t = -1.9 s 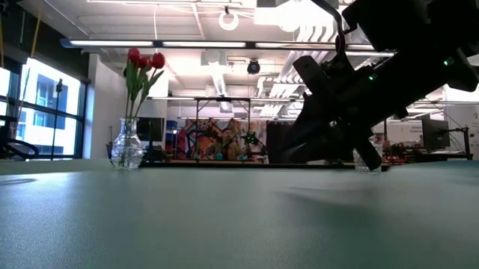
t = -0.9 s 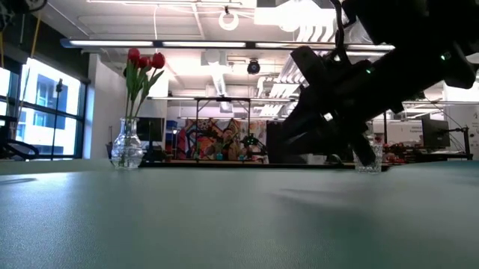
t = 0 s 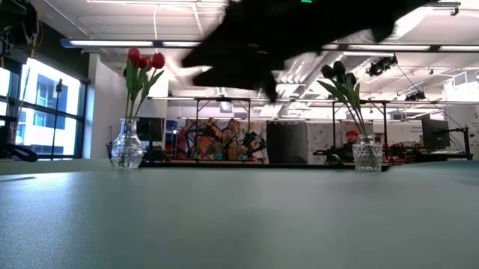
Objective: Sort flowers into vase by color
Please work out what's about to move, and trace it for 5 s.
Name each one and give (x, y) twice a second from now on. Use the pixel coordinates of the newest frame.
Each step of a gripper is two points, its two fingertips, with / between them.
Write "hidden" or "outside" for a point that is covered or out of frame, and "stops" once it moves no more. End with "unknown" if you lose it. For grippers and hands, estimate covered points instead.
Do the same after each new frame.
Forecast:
orange tulip with green stem: hidden hidden hidden hidden hidden (88, 85) (150, 74) (190, 64) (190, 39) hidden hidden
robot's right gripper: (190, 72)/(198, 85) outside outside outside outside (70, 78)/(70, 78) (162, 71)/(162, 71) (213, 72)/(213, 72) (212, 63)/(212, 63) (200, 5)/(200, 5) outside

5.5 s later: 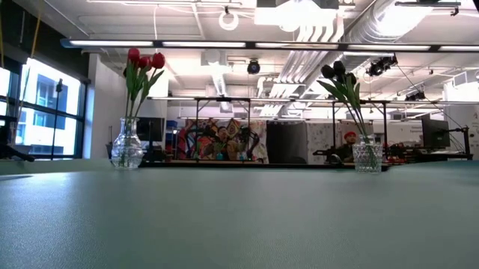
robot's right gripper: outside outside outside outside outside outside (220, 14)/(238, 13) (218, 26)/(235, 24) (219, 30)/(236, 29) (217, 30)/(234, 30) (215, 30)/(232, 30)

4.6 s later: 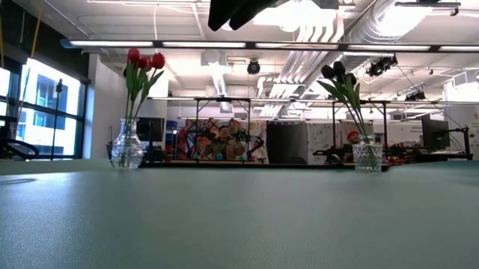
robot's right gripper: (216, 30)/(233, 29) (216, 31)/(233, 31) (215, 33)/(233, 33) (215, 33)/(233, 33) (215, 34)/(233, 34) (209, 62)/(229, 60) (166, 139)/(190, 132) (48, 81)/(85, 86) outside outside outside

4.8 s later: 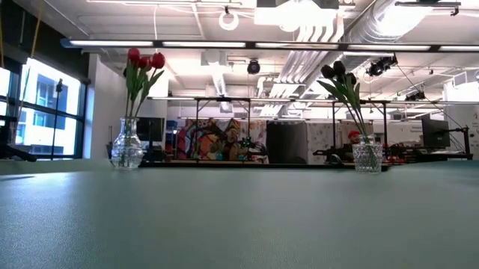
robot's left gripper: outside outside outside outside outside outside outside outside (160, 26)/(160, 26) (155, 43)/(155, 43) (132, 30)/(132, 30)
robot's right gripper: outside outside outside outside outside outside outside (301, 5)/(301, 5) outside (314, 6)/(314, 6) (327, 31)/(327, 31)

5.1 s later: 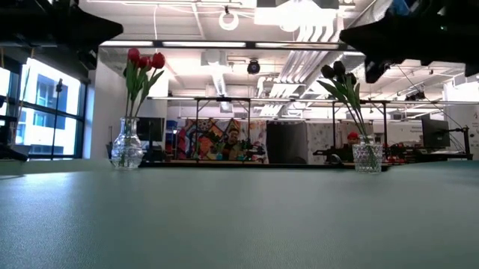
robot's left gripper: (125, 30)/(125, 30) (116, 32)/(116, 32) (117, 41)/(117, 41) (117, 52)/(117, 52) (121, 60)/(121, 60) (121, 57)/(121, 57) (118, 56)/(118, 56) (117, 61)/(117, 61) (115, 54)/(115, 54) stops
robot's right gripper: (338, 35)/(338, 35) (368, 35)/(368, 35) (382, 39)/(382, 39) (377, 50)/(377, 50) (378, 39)/(378, 39) (379, 45)/(379, 45) (373, 50)/(373, 50) (376, 46)/(376, 46) (382, 38)/(382, 38) (384, 45)/(384, 45) (393, 41)/(393, 41)

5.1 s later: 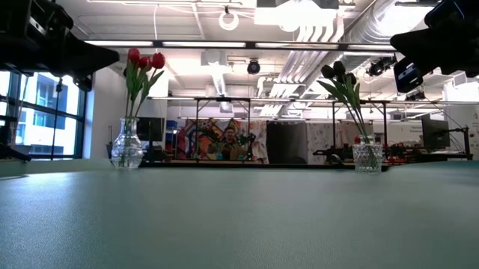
robot's right gripper: (393, 41)/(393, 41) (393, 43)/(393, 43) (393, 33)/(393, 33) outside (404, 22)/(404, 22) (396, 28)/(396, 28) (395, 33)/(395, 33) stops

